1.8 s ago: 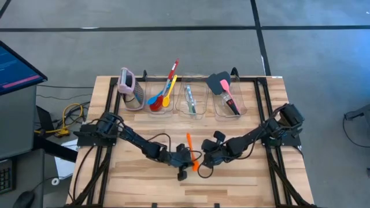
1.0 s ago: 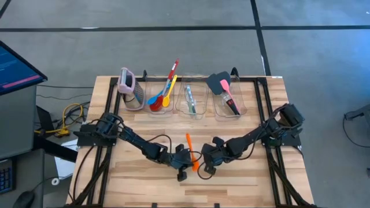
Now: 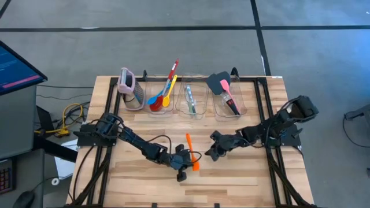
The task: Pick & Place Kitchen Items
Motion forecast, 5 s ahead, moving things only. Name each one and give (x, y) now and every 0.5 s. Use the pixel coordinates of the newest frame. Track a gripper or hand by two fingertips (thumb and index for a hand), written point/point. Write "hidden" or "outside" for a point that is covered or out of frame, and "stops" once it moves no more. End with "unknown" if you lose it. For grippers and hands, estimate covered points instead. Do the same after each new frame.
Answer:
orange spatula: (193, 153) (193, 153) (192, 153) (192, 153) (191, 153) (190, 153) (189, 153) (192, 150) (208, 127) (231, 94) (228, 90)
robot's left gripper: (193, 165)/(193, 165) (193, 165)/(193, 165) (193, 165)/(193, 165) (193, 165)/(193, 165) (194, 164)/(194, 164) (195, 162)/(195, 162) (195, 162)/(195, 162) (194, 163)/(194, 164) (180, 150)/(180, 150) stops
robot's right gripper: (205, 154)/(205, 154) (202, 157)/(203, 156) (194, 161)/(198, 159) (194, 163)/(196, 162) (195, 165)/(197, 164) (194, 166)/(196, 164) (196, 165)/(196, 164) (198, 164)/(198, 164) (210, 143)/(210, 143) (233, 109)/(233, 109) (230, 103)/(230, 103)

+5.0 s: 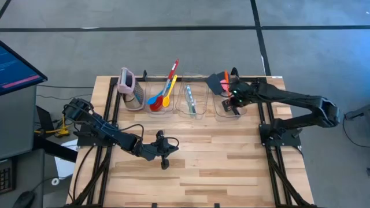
orange spatula: (228, 90) (221, 92) (220, 97) stops
robot's left gripper: (179, 148)/(179, 148) (179, 148)/(179, 148) (179, 148)/(179, 148) (179, 149)/(179, 149) (176, 138)/(176, 138) (149, 122)/(149, 122) (143, 126)/(143, 126) (142, 127)/(142, 127) stops
robot's right gripper: (230, 103)/(230, 103) (223, 106)/(224, 106) (223, 106)/(227, 104) (223, 101)/(224, 100) (218, 114)/(218, 114) (222, 121)/(222, 121) (231, 117)/(231, 117) (236, 115)/(236, 115) (242, 115)/(242, 115) (248, 111)/(248, 111) (239, 121)/(239, 121)

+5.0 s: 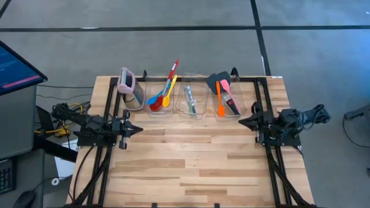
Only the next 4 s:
human hand: outside outside outside outside outside (0, 205)/(1, 194) (6, 205)/(14, 191) (11, 206)/(23, 192) (11, 207)/(23, 194)
robot's right gripper: (239, 121)/(239, 121) (234, 127)/(234, 127) stops

